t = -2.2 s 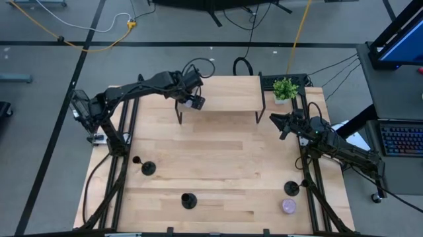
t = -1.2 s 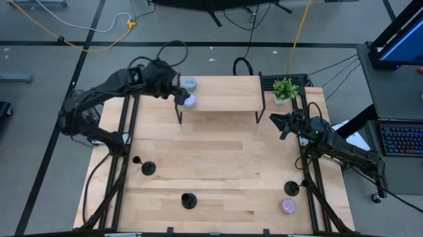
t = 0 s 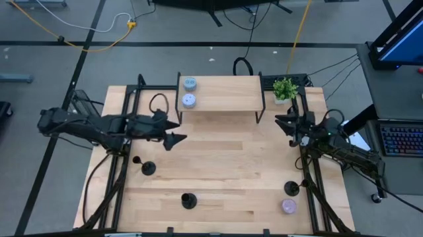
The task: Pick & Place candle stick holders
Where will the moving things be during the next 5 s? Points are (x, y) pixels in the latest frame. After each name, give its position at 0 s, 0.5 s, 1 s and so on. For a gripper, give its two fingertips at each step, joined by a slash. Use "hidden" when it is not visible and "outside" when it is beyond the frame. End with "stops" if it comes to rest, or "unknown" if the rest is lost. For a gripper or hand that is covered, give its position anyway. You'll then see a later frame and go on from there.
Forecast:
robot's left gripper: (181, 125)/(187, 136) (171, 129)/(175, 140) (168, 130)/(170, 142) (166, 131)/(167, 144) stops
robot's right gripper: (275, 120)/(275, 116) (275, 115)/(275, 112) (268, 120)/(268, 117) (257, 138)/(257, 133) (257, 167)/(258, 163) (274, 196)/(274, 192) (281, 205)/(281, 201) (281, 208)/(280, 204) (285, 204)/(283, 200) (287, 201)/(285, 197) (286, 206)/(281, 197)

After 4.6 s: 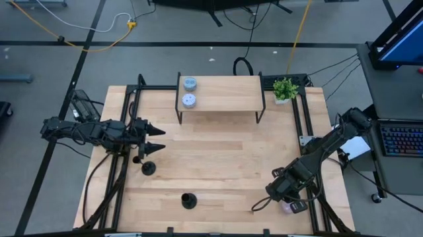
robot's right gripper: (287, 201)/(285, 197) (286, 207)/(281, 197) (290, 214)/(282, 202) (289, 215)/(282, 203) (289, 216)/(283, 203) (287, 215)/(283, 202) (288, 217)/(281, 200) (288, 218)/(281, 200) (290, 215)/(284, 197) (293, 217)/(286, 199) (290, 214)/(284, 196)

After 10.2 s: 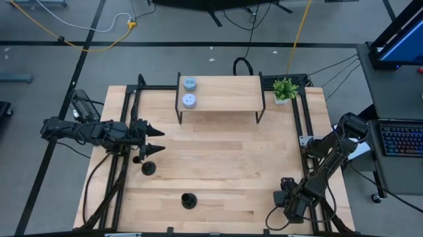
purple round candle holder: hidden hidden hidden hidden hidden hidden hidden hidden hidden (261, 186) (249, 168)
robot's right gripper: (286, 214)/(283, 196) (284, 213)/(283, 196) (284, 213)/(282, 196) (284, 213)/(282, 196) (282, 210)/(281, 196) (282, 209)/(281, 196) (278, 207)/(278, 193) (275, 205)/(275, 192) (263, 198)/(264, 185) (254, 193)/(255, 181) (245, 177)/(245, 165)

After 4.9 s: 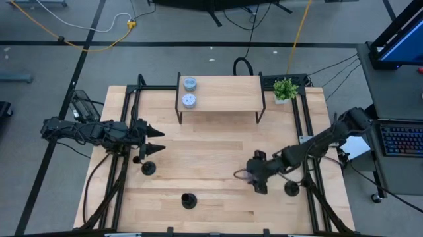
purple round candle holder: (252, 174) (235, 141) (225, 109) (220, 96) (219, 92) (222, 91) (225, 94) stops
robot's right gripper: (247, 182)/(248, 170) (231, 150)/(232, 137) (220, 111)/(225, 97) (214, 102)/(218, 89) (215, 98)/(219, 86) (218, 97)/(222, 86) (221, 100)/(225, 89) stops

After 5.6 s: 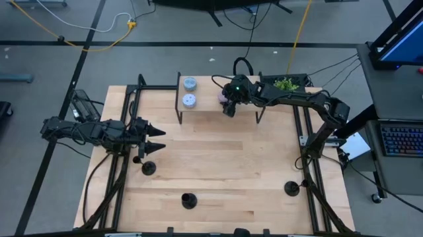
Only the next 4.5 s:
robot's left gripper: (166, 134)/(166, 146) (166, 134)/(166, 146) (166, 134)/(166, 146) (166, 134)/(166, 146) (166, 134)/(166, 146) (166, 134)/(166, 146) (166, 134)/(166, 146) (167, 131)/(165, 143) (168, 125)/(167, 134) (181, 125)/(185, 137)
robot's right gripper: (221, 103)/(225, 91) (222, 102)/(226, 90) (222, 100)/(228, 87) (222, 99)/(228, 88) (221, 98)/(227, 87) (220, 99)/(228, 85) (217, 96)/(225, 82) (221, 93)/(230, 78) (224, 97)/(234, 84) (240, 100)/(249, 89)

